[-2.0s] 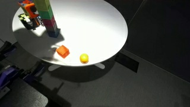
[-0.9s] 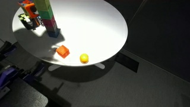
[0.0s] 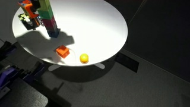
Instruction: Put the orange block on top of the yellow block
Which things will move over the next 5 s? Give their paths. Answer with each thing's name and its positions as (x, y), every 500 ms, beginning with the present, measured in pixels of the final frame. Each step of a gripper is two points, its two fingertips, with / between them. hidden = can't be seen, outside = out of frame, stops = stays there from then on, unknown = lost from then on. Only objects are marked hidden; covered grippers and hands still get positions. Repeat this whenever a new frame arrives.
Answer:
gripper: (37, 8)/outside (47, 19)/(28, 10) (46, 28)/(30, 18) (46, 30)/(32, 20) (48, 33)/(34, 23) (57, 39)/(44, 29) (60, 45)/(50, 36) (65, 49)/(55, 40) (67, 51)/(58, 43) (68, 53)/(59, 45) (67, 53)/(62, 48)

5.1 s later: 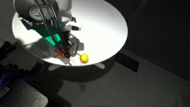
orange block: (63, 52) (63, 49) (64, 43) (61, 34) (53, 23) (44, 13) (36, 3) (34, 2) (34, 3) (33, 3) (34, 0)
gripper: (68, 53)/(62, 48) (68, 50)/(62, 45) (69, 44)/(62, 39) (67, 35)/(60, 30) (61, 24)/(52, 19) (49, 11)/(39, 4) (41, 0)/outside (40, 0)/outside (40, 0)/outside (40, 0)/outside outside

